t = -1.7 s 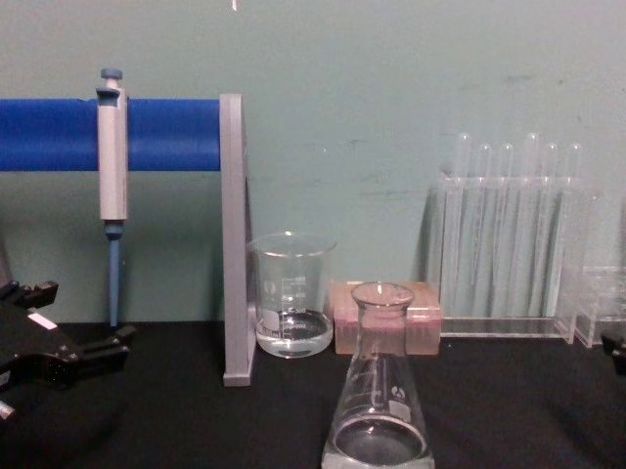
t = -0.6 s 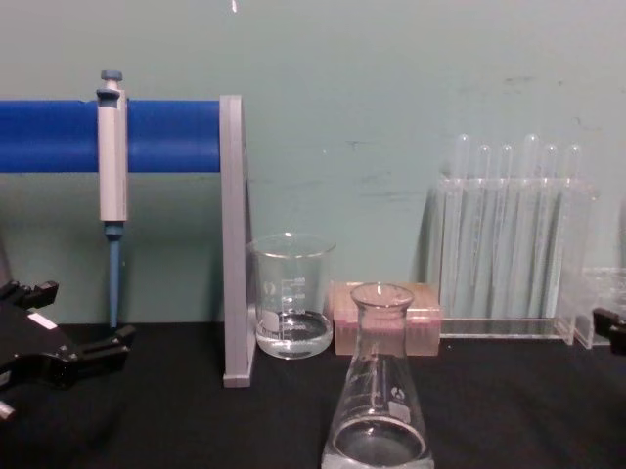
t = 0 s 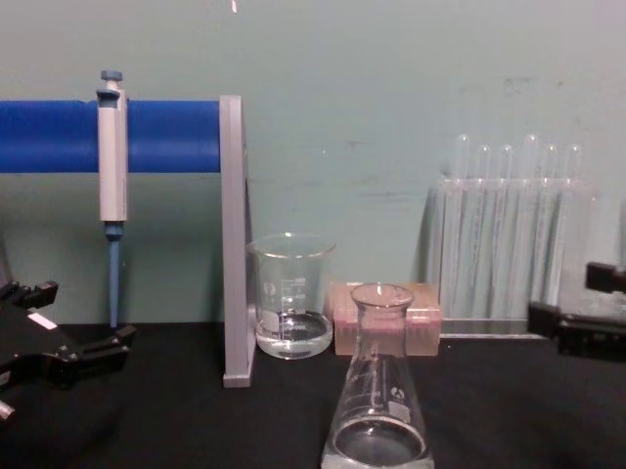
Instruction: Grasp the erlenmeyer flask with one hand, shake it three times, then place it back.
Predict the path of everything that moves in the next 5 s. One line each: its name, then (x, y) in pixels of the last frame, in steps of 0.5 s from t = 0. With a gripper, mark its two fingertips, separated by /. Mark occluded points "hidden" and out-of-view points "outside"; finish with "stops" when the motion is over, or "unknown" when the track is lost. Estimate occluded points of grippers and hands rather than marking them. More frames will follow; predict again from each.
robot's right gripper: (533, 312)/(590, 271) (464, 326)/(512, 280) (422, 335)/(466, 290) (394, 336)/(437, 294) (371, 336)/(412, 294) (360, 339)/(401, 297) (352, 341)/(394, 299) (353, 340)/(394, 298) (355, 336)/(390, 301) (363, 328)/(382, 308) (363, 328)/(382, 308)

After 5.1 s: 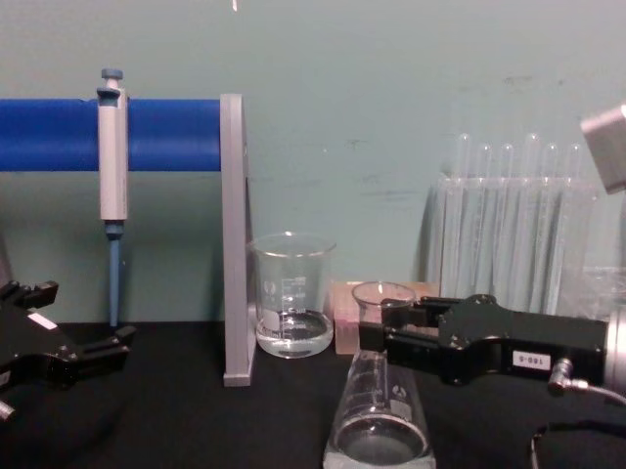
glass erlenmeyer flask: (380, 390) (383, 364) (432, 303) (483, 277) (512, 273) (507, 272) (496, 272) (443, 287) (394, 308) (389, 304) (451, 275)
robot's right gripper: (364, 327)/(382, 308) (373, 287)/(393, 271) (427, 220)/(451, 209) (483, 196)/(511, 188) (508, 195)/(539, 185) (515, 190)/(547, 180) (497, 191)/(528, 181) (438, 203)/(467, 188) (380, 223)/(406, 204) (375, 221)/(401, 202) (431, 191)/(461, 178)

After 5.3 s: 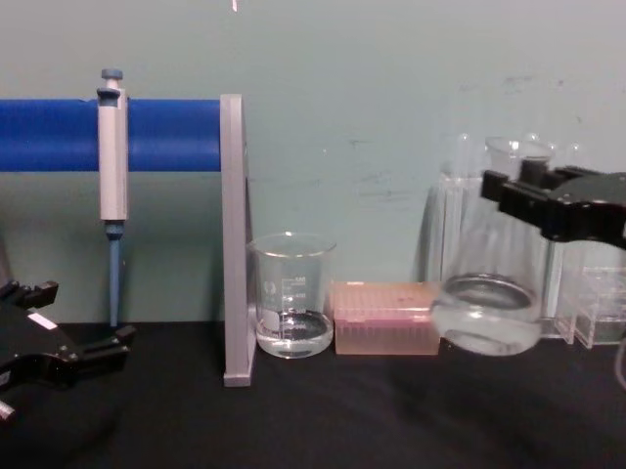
glass erlenmeyer flask: (496, 254) (573, 250) (560, 253) (479, 264) (413, 277) (381, 286) (408, 269) (499, 247) (586, 242) (590, 244) (523, 247)
robot's right gripper: (488, 178)/(520, 169) (578, 176)/(613, 169) (561, 180)/(596, 172) (475, 188)/(506, 177) (400, 198)/(427, 183) (373, 202)/(399, 185) (398, 188)/(426, 174) (490, 170)/(521, 160) (579, 170)/(613, 162) (585, 173)/(619, 165) (519, 175)/(551, 165)

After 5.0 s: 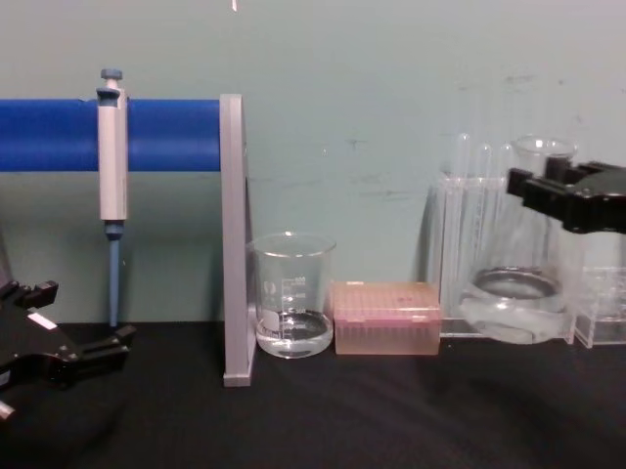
glass erlenmeyer flask: (523, 247) (459, 258) (412, 271) (405, 274) (409, 280) (411, 297) (412, 315) (406, 343) (402, 362) (399, 371) (396, 378)
robot's right gripper: (519, 175)/(551, 165) (435, 179)/(464, 167) (404, 189)/(431, 175) (398, 191)/(425, 177) (402, 199)/(428, 186) (403, 209)/(428, 195) (402, 240)/(426, 224) (394, 269)/(416, 252) (387, 288)/(409, 270) (384, 298)/(406, 280) (381, 306)/(402, 288)

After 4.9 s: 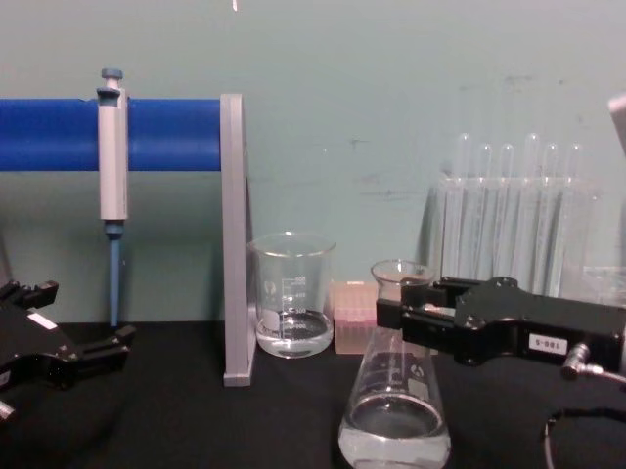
robot's right gripper: (381, 305)/(402, 287) (378, 311)/(399, 293) (375, 322)/(395, 304) (373, 326)/(393, 307) (373, 327)/(394, 308) (371, 334)/(395, 311) (362, 342)/(406, 302) (362, 340)/(406, 299) (363, 340)/(407, 299) (380, 345)/(423, 302) (425, 348)/(468, 305)

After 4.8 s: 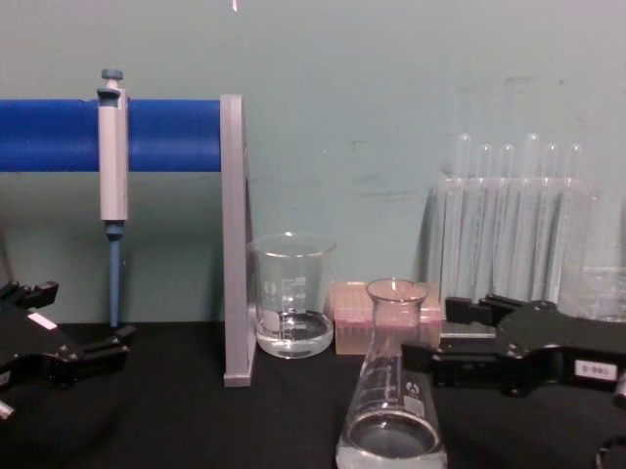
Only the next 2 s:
robot's right gripper: (403, 348)/(446, 304) (471, 325)/(519, 289) (528, 282)/(590, 260) (538, 295)/(603, 279) (533, 299)/(599, 283)

